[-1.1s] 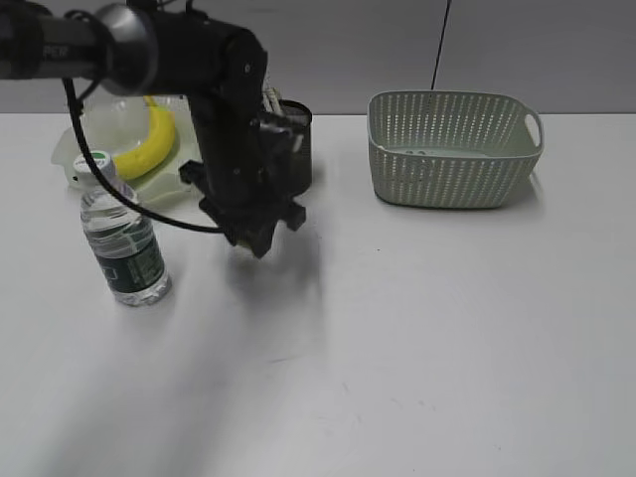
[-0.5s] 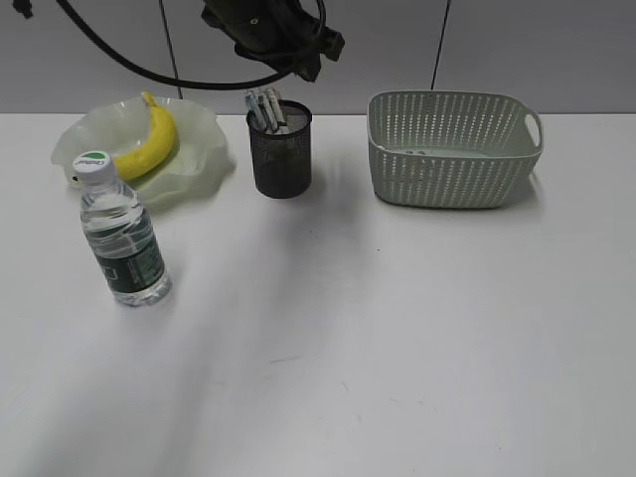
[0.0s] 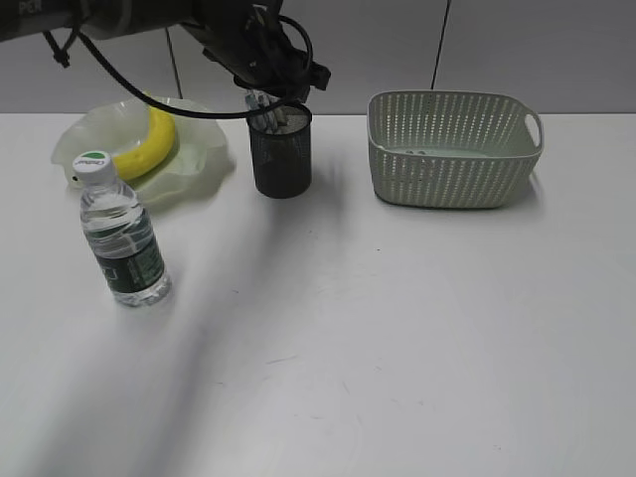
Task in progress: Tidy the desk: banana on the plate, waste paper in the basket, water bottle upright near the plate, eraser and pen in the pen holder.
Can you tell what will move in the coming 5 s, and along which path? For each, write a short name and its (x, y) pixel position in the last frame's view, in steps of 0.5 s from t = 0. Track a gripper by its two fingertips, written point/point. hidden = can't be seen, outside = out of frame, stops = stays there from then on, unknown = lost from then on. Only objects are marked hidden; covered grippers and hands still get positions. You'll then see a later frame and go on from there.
robot's left gripper: (283, 90)/(304, 95) (281, 99)/(307, 105) (273, 59)/(302, 65) (191, 9)/(229, 17) (85, 13)/(124, 22) outside outside stops

